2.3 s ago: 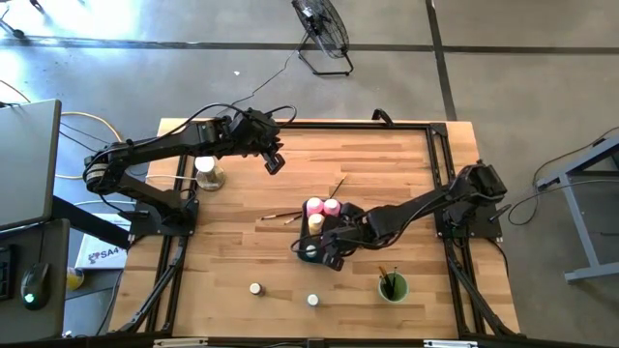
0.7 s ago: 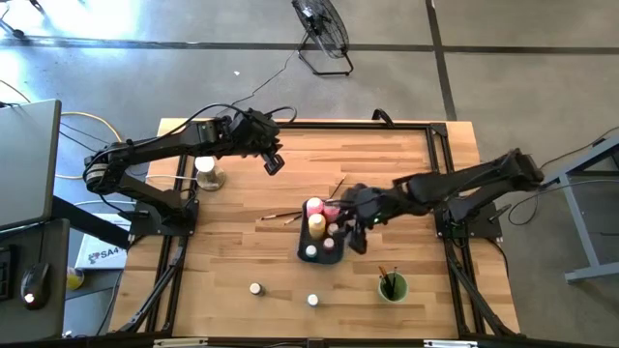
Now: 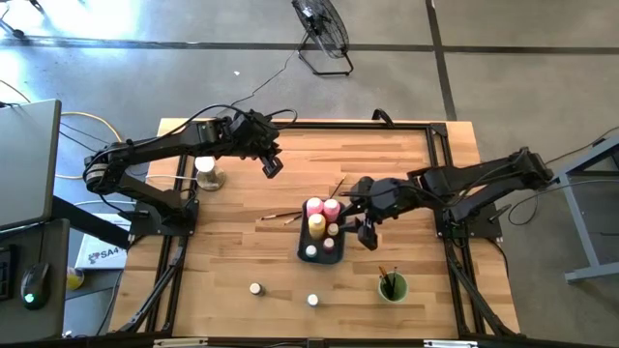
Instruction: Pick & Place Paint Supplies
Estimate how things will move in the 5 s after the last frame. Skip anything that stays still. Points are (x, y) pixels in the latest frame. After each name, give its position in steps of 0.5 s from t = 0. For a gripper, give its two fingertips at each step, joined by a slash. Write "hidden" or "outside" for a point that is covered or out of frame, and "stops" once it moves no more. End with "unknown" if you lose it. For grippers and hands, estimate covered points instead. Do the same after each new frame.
robot's left gripper: (278, 146)/(281, 149) (279, 145)/(281, 149) (279, 145)/(281, 149) (279, 145)/(281, 149) (279, 145)/(281, 149) (285, 134)/(288, 139) (291, 125)/(294, 129) (290, 125)/(293, 129) (284, 119)/(287, 124) stops
robot's right gripper: (340, 228)/(341, 216) (340, 227)/(341, 215) (340, 228)/(341, 216) (331, 223)/(331, 209) (326, 179)/(332, 169) (337, 134)/(346, 126) (347, 116)/(356, 106) (357, 136)/(362, 125) (349, 152)/(351, 148) (337, 167)/(337, 167) (332, 174)/(332, 174)

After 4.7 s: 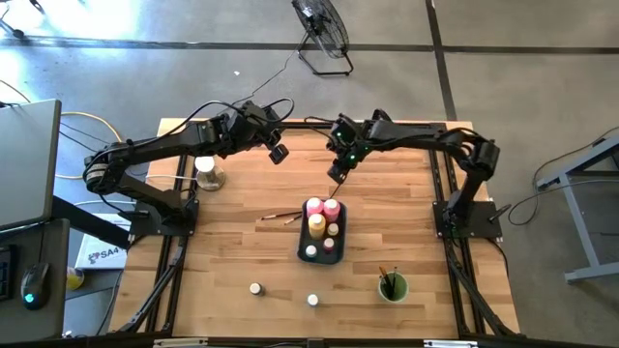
thin paintbrush: (334, 193) (334, 193) (334, 193) (336, 197) (339, 200) (344, 203) (352, 203) stops
robot's right gripper: (332, 172)/(332, 172) (334, 176)/(334, 176) (337, 176)/(337, 176) (336, 184)/(336, 184) (347, 194)/(347, 194) (356, 195)/(356, 195) (364, 179)/(364, 179) (372, 180)/(372, 180) (370, 190)/(369, 186) stops

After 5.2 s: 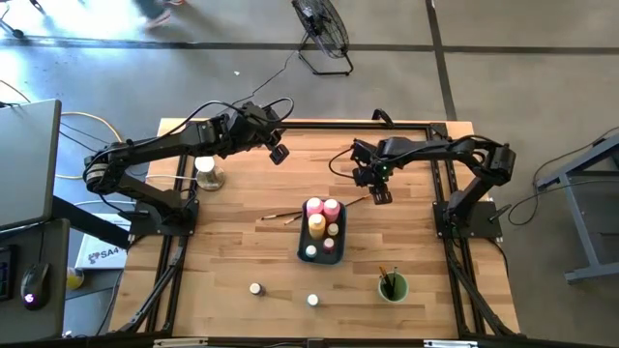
thin paintbrush: (356, 201) (356, 201) (356, 201) (356, 201) (356, 203) (354, 199) (353, 188) (358, 176) (357, 161) (338, 148) (329, 163)
robot's left gripper: (282, 124)/(285, 128) (282, 124)/(285, 128) (282, 124)/(285, 128) (282, 124)/(285, 128) (282, 124)/(285, 128) (282, 124)/(285, 128) (282, 124)/(285, 128) (284, 123)/(287, 127) (288, 130)/(290, 132) (302, 131)/(303, 130) (310, 158)/(311, 156)
robot's right gripper: (370, 192)/(368, 184) (372, 192)/(370, 185) (372, 198)/(370, 190) (372, 199)/(370, 193) (372, 197)/(372, 197) (373, 195)/(373, 195) (376, 185)/(376, 185) (381, 175)/(381, 175) (383, 158)/(383, 158) (362, 138)/(362, 138) (350, 148)/(350, 148)

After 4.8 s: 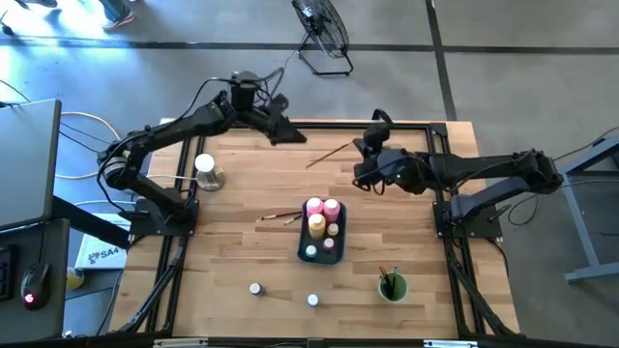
thin paintbrush: (331, 154) (327, 176) (326, 182) (328, 184) (327, 185) (327, 185) (327, 186) (327, 186) (325, 188) (323, 177) (325, 159)
robot's left gripper: (306, 142)/(306, 141) (315, 170)/(316, 169) (316, 183)/(317, 182) (318, 193)/(319, 192) (321, 190)/(322, 189) (321, 195)/(322, 194) (321, 201)/(322, 200) (321, 201)/(321, 201) (320, 202)/(320, 202) (319, 193)/(319, 193) (320, 175)/(320, 175)
robot's right gripper: (355, 140)/(355, 140) (346, 160)/(346, 160) (346, 162)/(346, 162) (346, 162)/(346, 162) (345, 164)/(345, 164) (344, 164)/(344, 163) (345, 164)/(345, 164) (345, 164)/(345, 164) (342, 164)/(342, 163) (352, 149)/(352, 144) (391, 126)/(396, 119)

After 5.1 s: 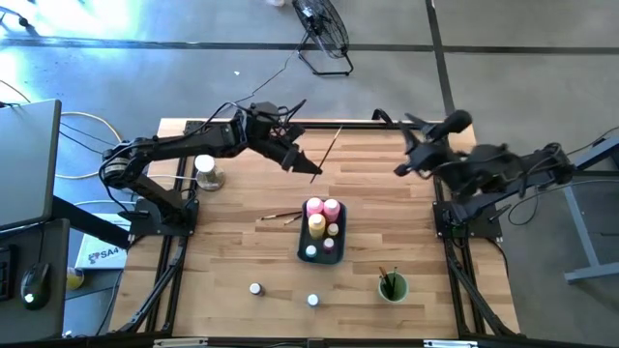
thin paintbrush: (326, 155) (331, 132) (334, 135) (337, 143) (338, 152) (339, 155) stops
robot's left gripper: (322, 173)/(322, 173) (331, 152)/(331, 152) (336, 153)/(336, 153) (338, 155)/(338, 155) (340, 163)/(340, 164) (340, 167)/(340, 167) stops
robot's right gripper: (398, 122)/(404, 116) (422, 118)/(429, 112) (427, 130)/(432, 124) (414, 167)/(415, 160) (385, 169)/(387, 162) (365, 162)/(367, 155) (342, 164)/(344, 156) (342, 160)/(344, 145) (333, 161)/(335, 148) (334, 155)/(335, 148) (335, 151)/(335, 151)

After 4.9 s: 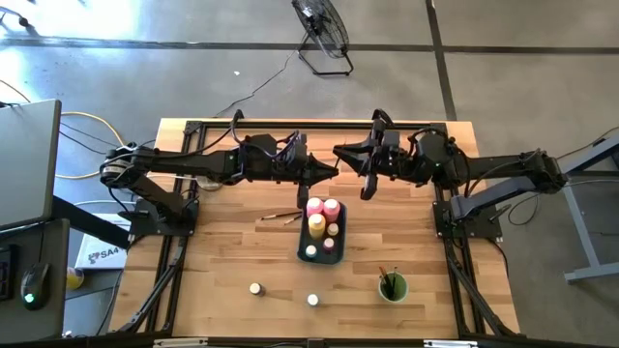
thin paintbrush: (339, 159) (339, 160) (345, 162) (373, 162) (392, 176) (401, 213) (409, 257) (403, 276) (394, 286) (391, 283) (390, 282)
robot's left gripper: (339, 171)/(339, 171) (339, 173)/(339, 175) (338, 167)/(339, 177) (335, 162)/(336, 177) (332, 166)/(334, 180) stops
robot's right gripper: (335, 152)/(335, 150) (334, 154)/(334, 153) (336, 154)/(336, 153) (367, 146)/(367, 146) (392, 158)/(392, 157) (400, 195)/(400, 195) (408, 251)/(408, 250) (401, 271)/(401, 270) (393, 280)/(393, 280) (392, 273)/(392, 272) (390, 277)/(391, 274)

